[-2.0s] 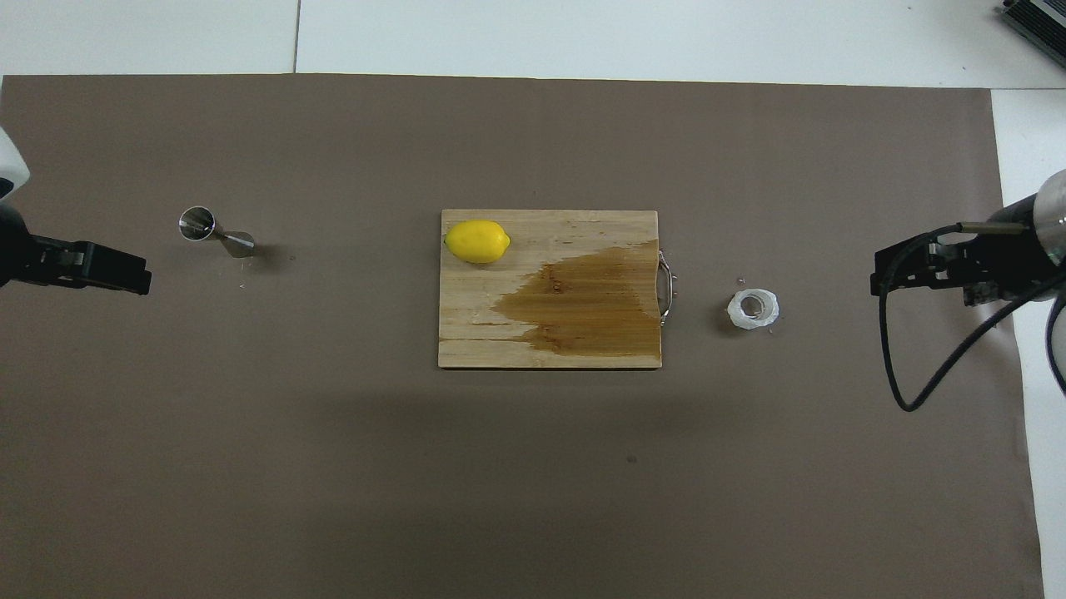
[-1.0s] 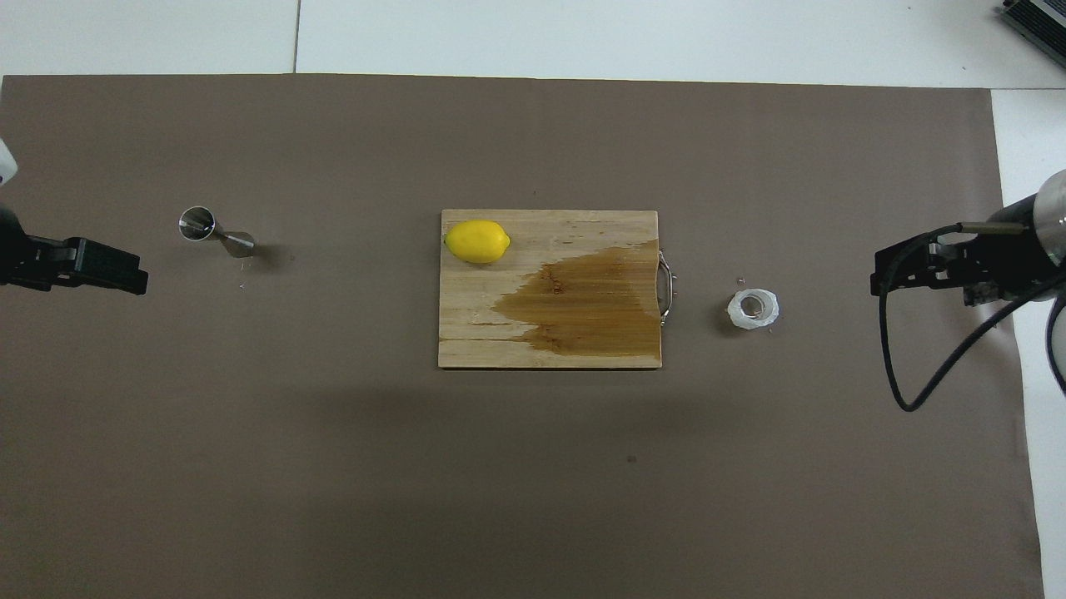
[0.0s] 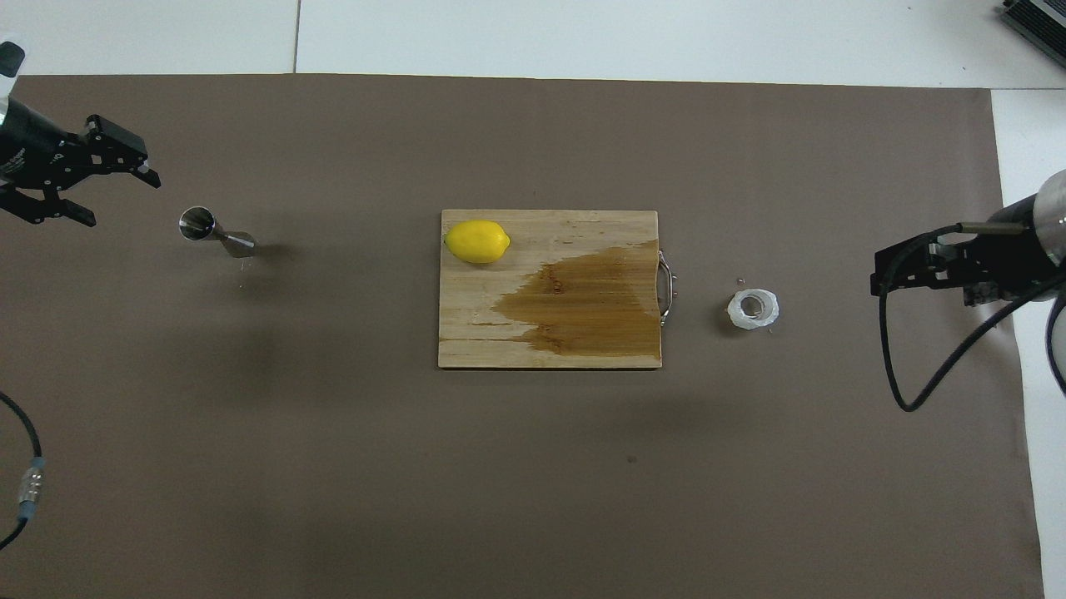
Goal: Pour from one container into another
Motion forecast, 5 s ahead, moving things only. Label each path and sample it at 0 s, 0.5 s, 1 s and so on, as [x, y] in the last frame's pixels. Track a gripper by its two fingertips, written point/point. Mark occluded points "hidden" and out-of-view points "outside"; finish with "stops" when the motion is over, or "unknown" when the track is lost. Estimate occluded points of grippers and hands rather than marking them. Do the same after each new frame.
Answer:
robot's left gripper: [151, 181]/[89, 217] [133, 180]/[91, 229] [122, 172]/[105, 232] [130, 174]/[124, 234] [150, 183]/[153, 241] [171, 197]/[175, 254] [190, 204]/[196, 263] [206, 206]/[215, 263] [218, 214]/[227, 268] [226, 233]/[229, 246] [218, 221]/[221, 234]

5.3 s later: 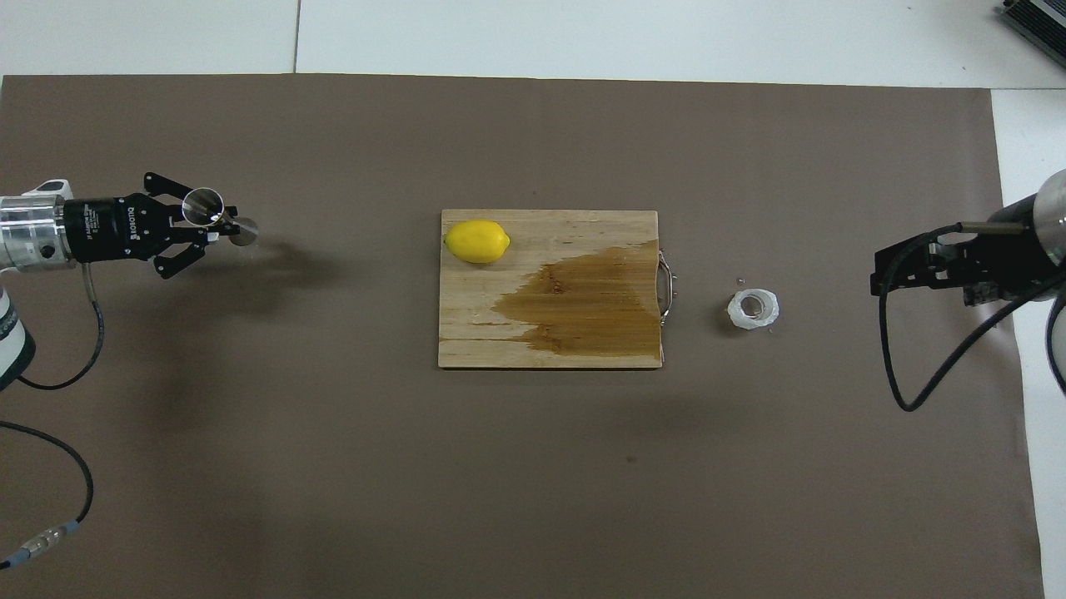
steel jigger: [220, 216] [317, 226] [392, 229] [472, 231] [529, 243] [549, 263] [552, 274] stops
robot's left gripper: [235, 212]/[237, 226] [332, 223]/[332, 238] [411, 225]/[411, 240] [481, 225]/[482, 241] [550, 239]/[552, 254] [555, 259]/[557, 274] [556, 267]/[559, 281] [557, 274]/[559, 287] [555, 264]/[562, 298] [541, 255]/[547, 316] [532, 265]/[523, 325]
robot's right gripper: [967, 294]/[878, 284] [967, 294]/[878, 284] [967, 294]/[878, 284] [967, 294]/[878, 284] [967, 294]/[878, 284] [967, 294]/[878, 284] [967, 294]/[878, 284] [967, 294]/[878, 284] [967, 294]/[878, 284] [967, 294]/[878, 284] [999, 309]/[908, 307]

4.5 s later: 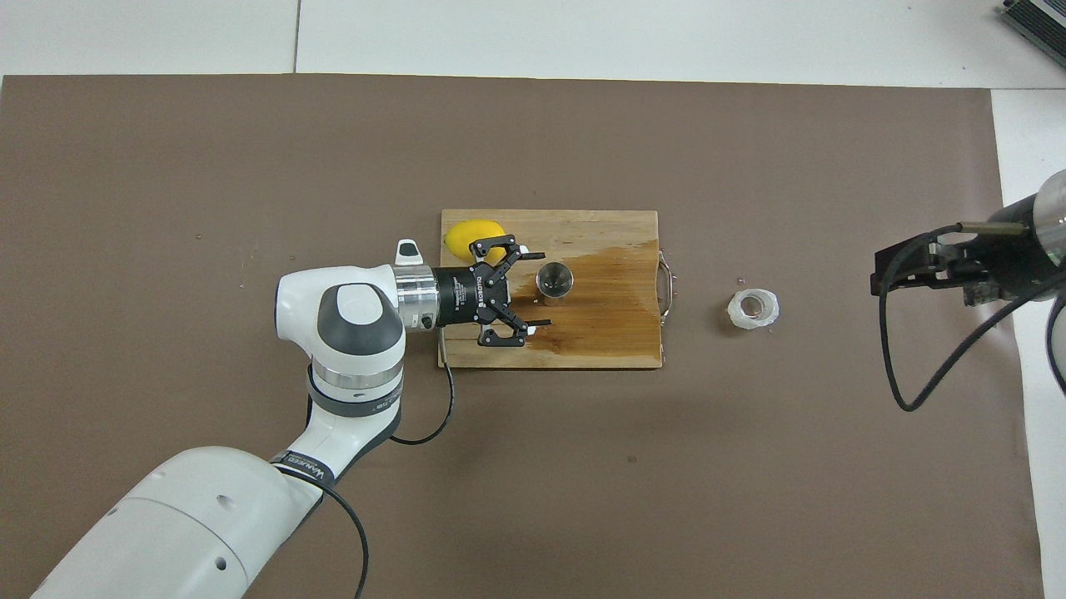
small clear glass: [753, 310] [753, 310] [753, 310] [753, 310] [753, 310] [753, 310] [753, 310] [753, 310] [753, 308] [747, 272] [701, 254]
robot's left gripper: [541, 255]/[547, 315] [533, 264]/[525, 325] [501, 270]/[467, 321] [425, 271]/[364, 298] [298, 280]/[228, 285] [219, 272]/[138, 270] [168, 256]/[73, 252] [161, 261]/[67, 258] [167, 272]/[74, 268] [155, 274]/[62, 271] [146, 279]/[53, 276]
robot's right gripper: [967, 294]/[878, 284] [999, 310]/[908, 306] [1005, 275]/[945, 324] [939, 277]/[924, 343] [855, 263]/[852, 326] [781, 268]/[778, 326] [755, 277]/[757, 335] [741, 279]/[743, 336] [737, 289]/[737, 320] [732, 254]/[730, 286] [666, 233]/[662, 267]

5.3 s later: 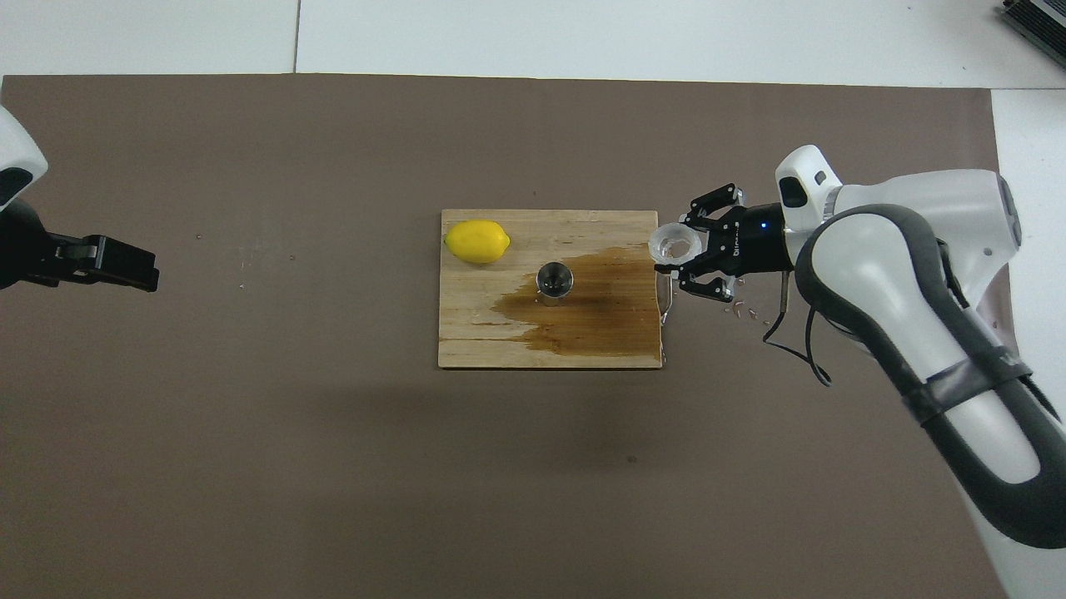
small clear glass: [675, 246] [601, 256] [580, 271] [582, 275] [588, 281] [580, 283] hidden hidden hidden hidden hidden
robot's right gripper: [637, 234]/[631, 268] [591, 250]/[585, 286] [589, 257]/[583, 293] [600, 260]/[594, 295] [597, 264]/[591, 300] [600, 257]/[595, 294] [591, 255]/[586, 291] stops

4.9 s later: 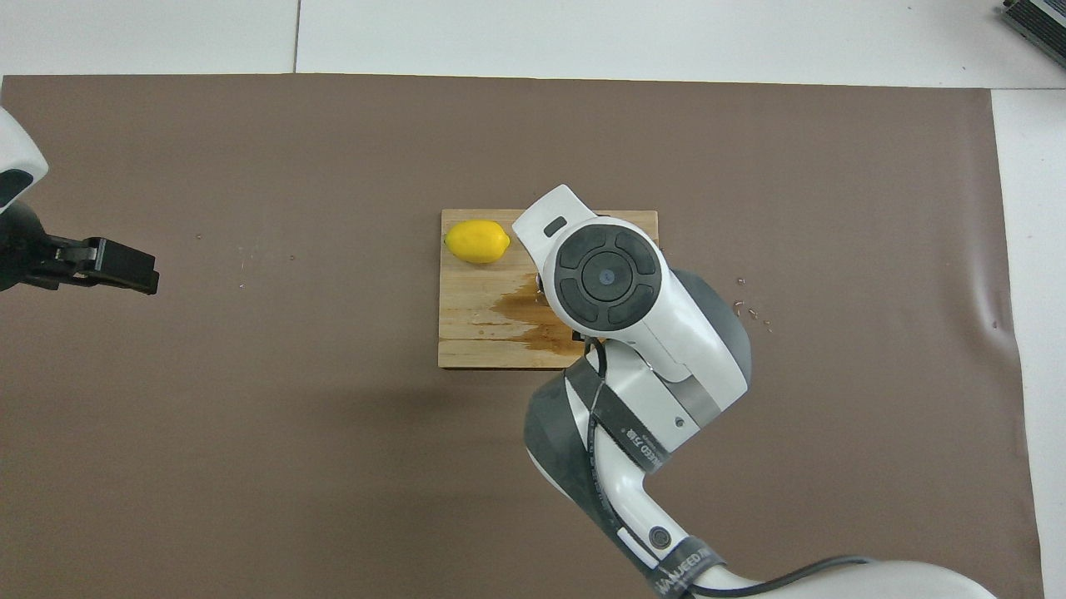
small clear glass: hidden hidden [591, 246] [640, 219] [675, 224] [736, 282] [767, 316] stops
robot's right gripper: [584, 258]/[580, 294] [593, 244]/[587, 281] [606, 225]/[598, 262] [641, 206]/[634, 242] [694, 227]/[690, 262] [741, 273]/[739, 306] [747, 300]/[747, 333] [756, 266]/[754, 328] [775, 274]/[772, 339] [793, 284]/[770, 348] [826, 310]/[770, 354]

